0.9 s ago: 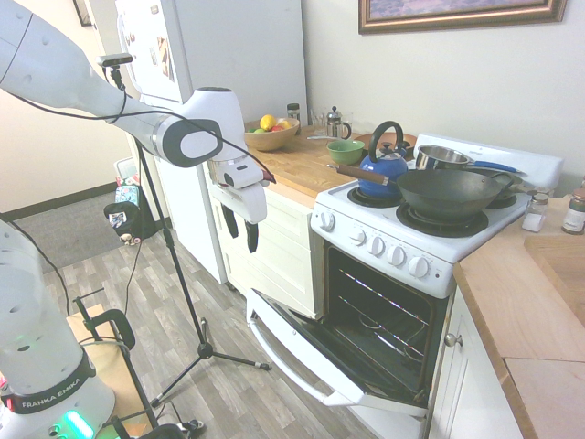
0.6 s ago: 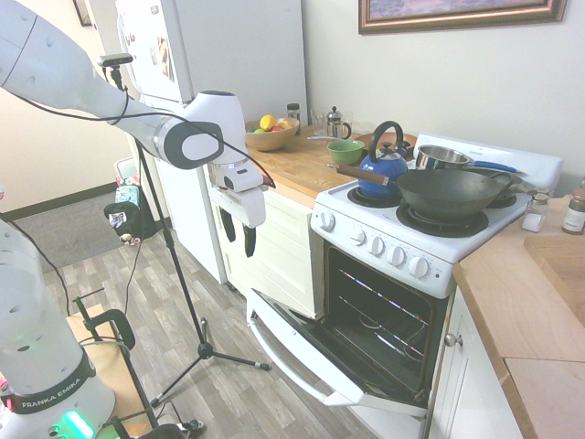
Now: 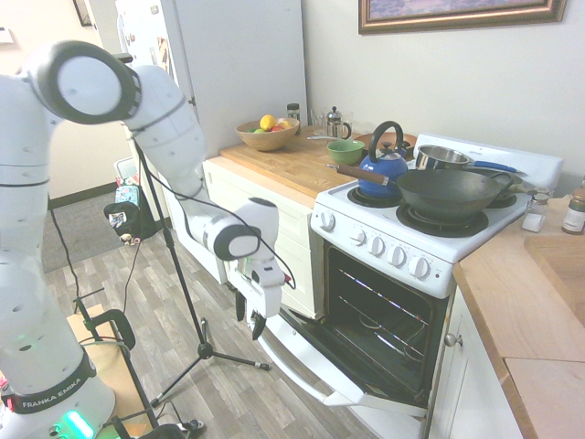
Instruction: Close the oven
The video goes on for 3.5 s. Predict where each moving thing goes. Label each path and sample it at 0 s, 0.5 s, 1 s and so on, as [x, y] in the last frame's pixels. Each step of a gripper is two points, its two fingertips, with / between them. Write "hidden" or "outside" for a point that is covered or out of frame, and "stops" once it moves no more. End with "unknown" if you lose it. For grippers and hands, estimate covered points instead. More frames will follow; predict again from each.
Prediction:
white oven door: [331, 357] [333, 357] [346, 346] [346, 346] [346, 346] [346, 346] [360, 333] [373, 325]
gripper: [255, 337]/[242, 319] [287, 354]/[273, 336] [295, 296]/[279, 281] [304, 270]/[288, 258] [288, 304]/[275, 289] [299, 321]/[286, 306] [315, 288]/[300, 275] [318, 246]/[303, 236]

